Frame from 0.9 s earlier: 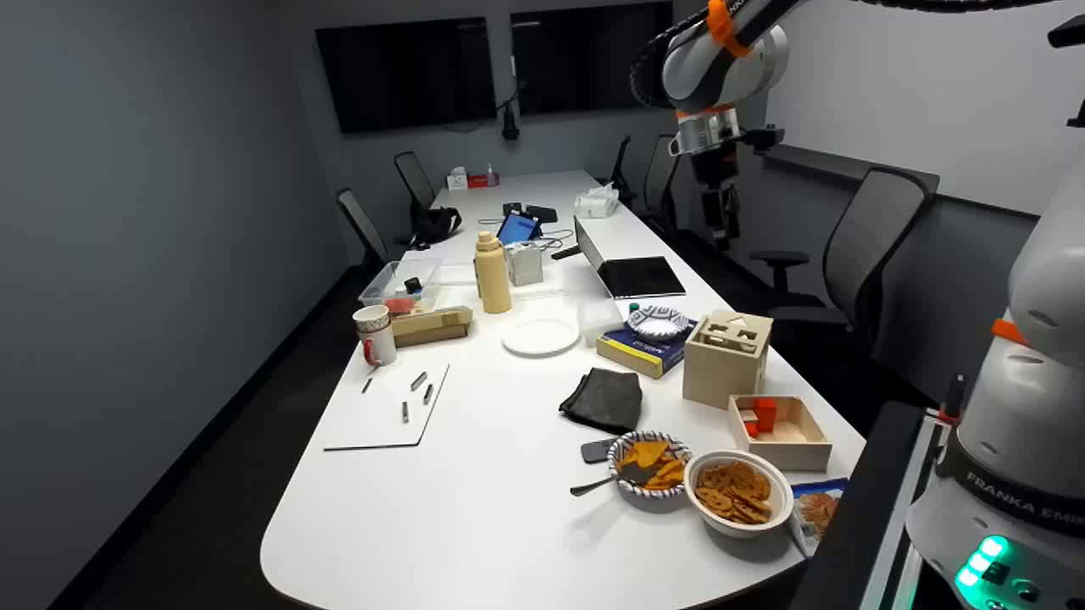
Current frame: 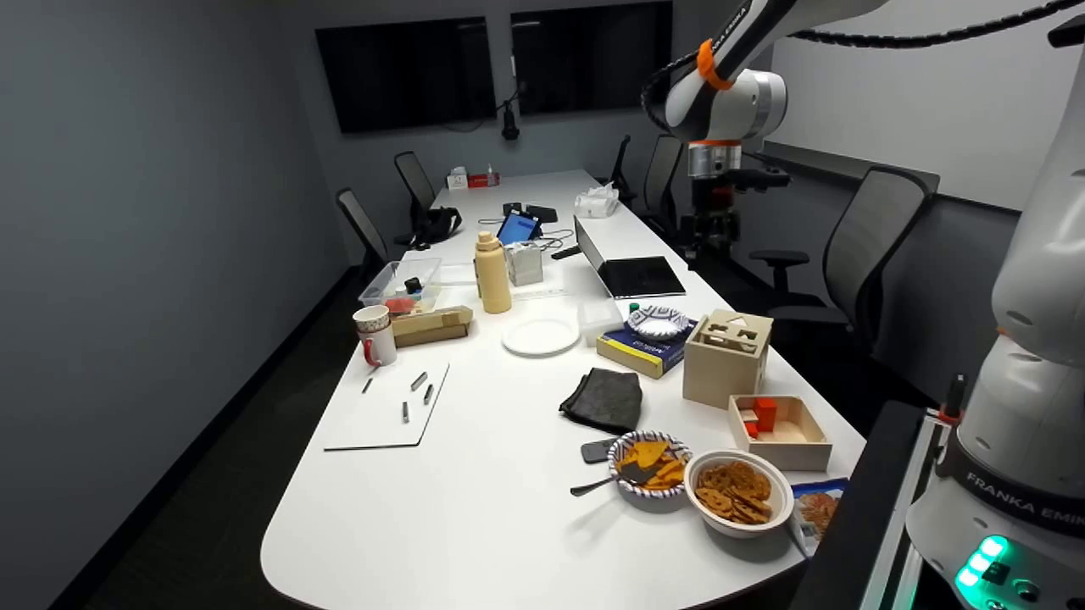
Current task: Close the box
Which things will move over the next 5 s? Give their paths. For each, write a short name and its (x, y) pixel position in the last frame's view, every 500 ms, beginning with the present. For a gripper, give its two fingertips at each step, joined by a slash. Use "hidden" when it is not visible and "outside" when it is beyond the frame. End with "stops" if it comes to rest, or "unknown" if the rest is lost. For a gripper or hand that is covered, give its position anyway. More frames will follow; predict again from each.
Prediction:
gripper: (723, 265)/(696, 271) (729, 277)/(694, 280) (742, 285)/(703, 284) (757, 295)/(718, 290) (764, 314)/(727, 307) (760, 319)/(724, 312) (758, 323)/(722, 317) (753, 327)/(717, 322) (750, 328)/(713, 324) (753, 324)/(715, 320) (754, 299)/(714, 294)

